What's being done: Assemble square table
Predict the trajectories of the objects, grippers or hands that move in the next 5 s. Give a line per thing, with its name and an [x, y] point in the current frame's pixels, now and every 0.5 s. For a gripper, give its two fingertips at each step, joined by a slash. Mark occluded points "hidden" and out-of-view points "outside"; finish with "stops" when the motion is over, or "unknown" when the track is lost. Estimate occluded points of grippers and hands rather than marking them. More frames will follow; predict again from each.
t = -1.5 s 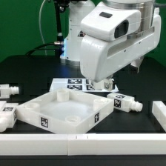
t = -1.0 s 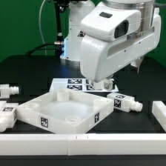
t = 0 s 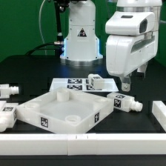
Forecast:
white table leg: [124, 102] [124, 102] [124, 102] [126, 99] [131, 93] [135, 88] [136, 90] stops
gripper: [129, 89]/[139, 81] [126, 104]/[135, 96] [126, 107]/[134, 100] [130, 98]/[135, 94] [138, 91]/[143, 88] [138, 91]/[143, 88] [130, 89]/[142, 82] [124, 79]/[138, 72] [99, 77]/[115, 69] [103, 73]/[120, 66] [64, 96]/[82, 85]

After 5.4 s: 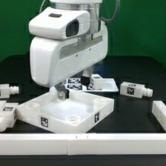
white square tabletop: [66, 110] [66, 110] [66, 110] [75, 111] [87, 114] [112, 116] [119, 118] [124, 119] [126, 120] stops
gripper: [64, 98]/[81, 86] [30, 124]/[49, 110] [34, 129]/[49, 117] [47, 122]/[49, 121] [53, 124]/[56, 123] [66, 121]/[68, 121] [76, 121]/[78, 121] [85, 121]/[88, 120] [86, 121]/[89, 121] [78, 113]/[99, 114] [88, 85]/[119, 85]

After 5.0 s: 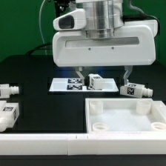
gripper: [88, 85]/[119, 85] [89, 86]/[119, 86] [105, 82]/[131, 87] [112, 79]/[128, 86] [127, 77]/[132, 87] [139, 74]/[133, 85] [142, 74]/[137, 85] [141, 75]/[137, 87] [141, 75]/[137, 87] [142, 76]/[138, 86] [141, 79]/[136, 89]

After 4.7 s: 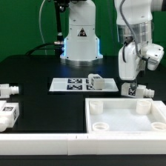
white table leg: [137, 91] [138, 90] [138, 89] [138, 87] [138, 84] [137, 86] [132, 91] stops
gripper: [141, 77]/[136, 86] [140, 82]/[134, 92] [139, 87]/[136, 94] [140, 86]/[139, 91] [139, 83]/[145, 87] [132, 88]/[142, 89] [128, 92]/[138, 93] [115, 86]/[138, 88] [121, 90]/[146, 91] [117, 89]/[142, 91] [117, 90]/[142, 92]

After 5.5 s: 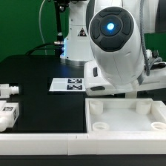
white table leg: [132, 91] [132, 91] [132, 91] [132, 91] [133, 85] [140, 74] [143, 70] [153, 79] [161, 88] [160, 96] [164, 102]
gripper: [118, 95]/[143, 92] [119, 92]/[143, 93] [120, 91]/[144, 93] [123, 92]/[138, 93] [127, 86]/[138, 87] [135, 77]/[147, 77] [136, 65]/[150, 63] [148, 68]/[163, 66] [155, 77]/outside [154, 86]/outside [161, 92]/outside

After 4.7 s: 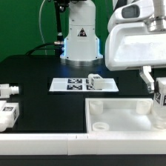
white table leg: [163, 101] [165, 103] [162, 103] [162, 106] [161, 109] [161, 110] stops
gripper: [157, 91]/outside [161, 93]/outside [158, 93]/outside [154, 97]/outside [155, 101]/outside [151, 102]/outside [147, 104]/outside [148, 103]/outside [154, 101]/outside [158, 100]/outside [152, 99]/outside

